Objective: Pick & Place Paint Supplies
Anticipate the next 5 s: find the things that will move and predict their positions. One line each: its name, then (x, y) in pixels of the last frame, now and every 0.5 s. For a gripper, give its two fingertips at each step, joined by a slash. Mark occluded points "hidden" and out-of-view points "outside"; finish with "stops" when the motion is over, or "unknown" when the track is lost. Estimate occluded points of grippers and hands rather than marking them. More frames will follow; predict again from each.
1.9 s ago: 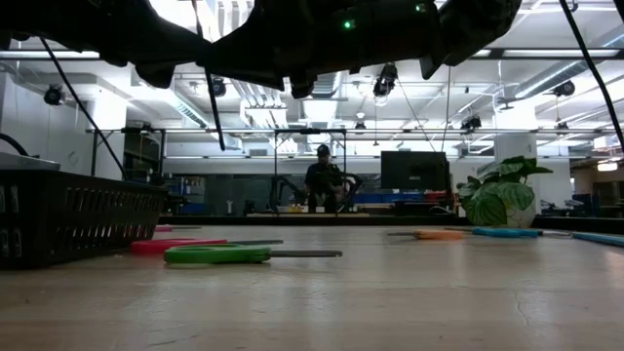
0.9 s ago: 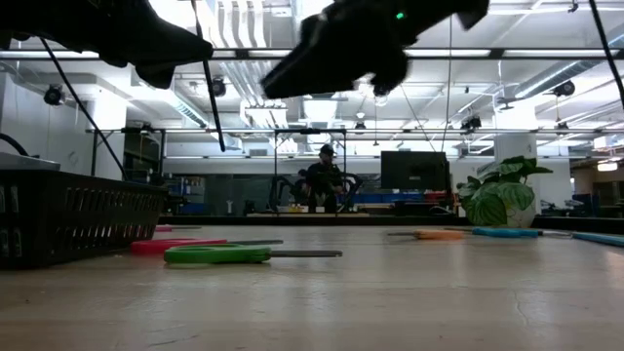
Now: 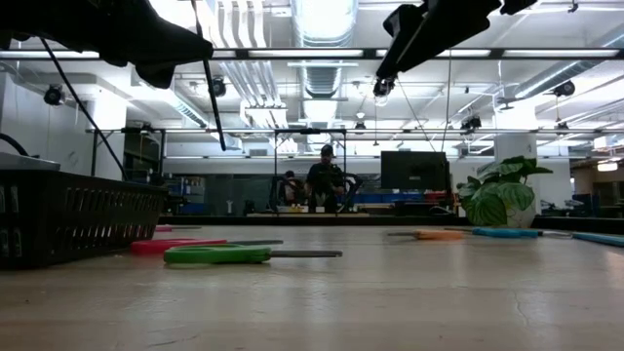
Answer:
thin dark paintbrush: (207, 67) (209, 26) hidden hidden hidden hidden hidden hidden hidden hidden hidden
robot's left gripper: (210, 49)/(210, 49) (216, 5)/(216, 4) outside outside outside outside outside outside outside outside outside

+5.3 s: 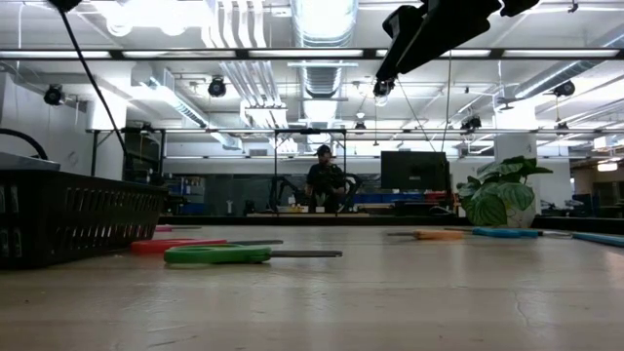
robot's left gripper: outside outside (268, 10)/(267, 2) (290, 36)/(289, 29) (291, 35)/(287, 28) (287, 44)/(282, 37) (286, 45)/(281, 38) (287, 51)/(286, 45) (288, 52)/(287, 41) (288, 55)/(286, 41) (283, 63)/(280, 51)
robot's right gripper: (398, 71)/(379, 78) (398, 72)/(379, 78) (418, 64)/(387, 73) (451, 47)/(401, 57) (410, 40)/(369, 37) (384, 2)/(358, 28) outside/(362, 33) outside/(363, 35) outside/(363, 35) outside/(363, 35) outside/(358, 29)

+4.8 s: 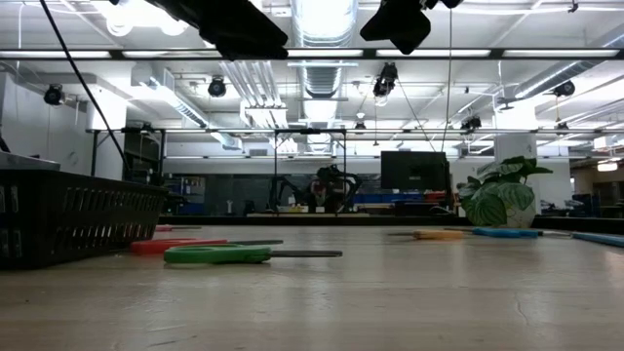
blue-handled paintbrush: (608, 240) (608, 240) (608, 240) (608, 240) (608, 240) (608, 240) (606, 240) (603, 240) (603, 240) (599, 234) (545, 197)
robot's left gripper: (288, 55)/(286, 41) (282, 64)/(279, 52) stops
robot's right gripper: outside/(363, 35) outside/(353, 21) outside (496, 128)/(532, 137) (574, 176)/(622, 165) (594, 231)/outside outside outside outside outside (569, 212)/(571, 212)

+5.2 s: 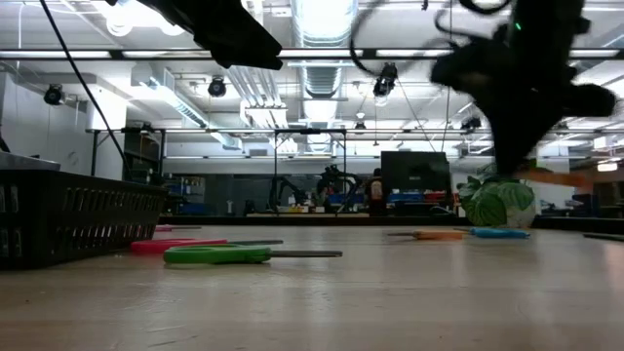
blue-handled paintbrush: (511, 175) (389, 37) (375, 39) (328, 20) (294, 41) stops
robot's left gripper: (282, 65)/(280, 51) (283, 63)/(282, 48) (296, 28)/(285, 8) (298, 21)/outside (300, 16)/outside (298, 16)/outside (293, 11)/(293, 10) stops
robot's right gripper: (502, 177)/(504, 178) (393, 48)/(394, 49) (378, 50)/(380, 50) (326, 25)/(327, 26) (295, 50)/(296, 50) (296, 47)/(297, 47) (296, 47)/(297, 47) (296, 47)/(297, 47) (291, 43)/(302, 49) (288, 37)/(304, 48) (327, 20)/(335, 37)

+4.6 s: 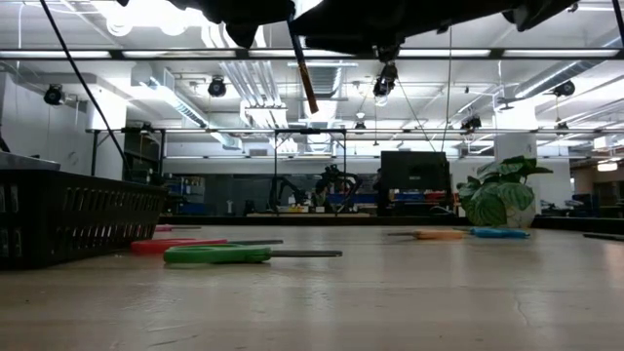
blue-handled paintbrush: (294, 40) (294, 40) (293, 44) (256, 42) (148, 20) hidden hidden hidden hidden hidden hidden
robot's left gripper: (293, 12)/(292, 10) (293, 13)/(292, 11) (292, 16)/(291, 14) (286, 27)/(285, 25) (170, 22)/(170, 19) outside outside outside outside outside outside
robot's right gripper: (289, 30)/(304, 42) (341, 18)/(346, 38) (377, 21)/(381, 45) (376, 31)/(380, 53) stops

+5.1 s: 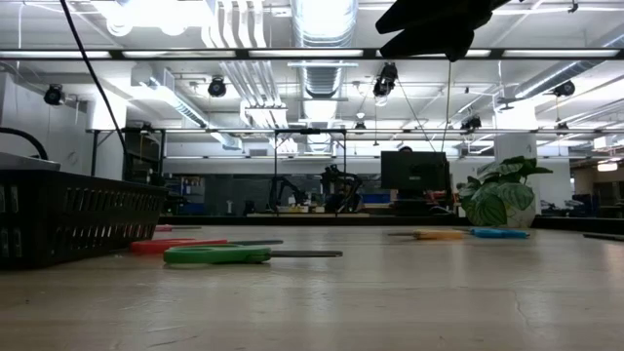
robot's left gripper: outside (91, 64)/(85, 44) (234, 30)/(239, 24) (285, 13)/(279, 0) (283, 42)/(277, 31) (283, 44)/(277, 33) (283, 44)/(277, 33) (281, 50)/(275, 40) stops
robot's right gripper: (376, 31)/(380, 54) (376, 31)/(380, 53) (376, 31)/(380, 53) (376, 31)/(380, 53) (376, 31)/(380, 54) (372, 23)/(377, 47) (366, 9)/(374, 42) (438, 107)/(459, 129) (568, 167)/(608, 168) outside outside

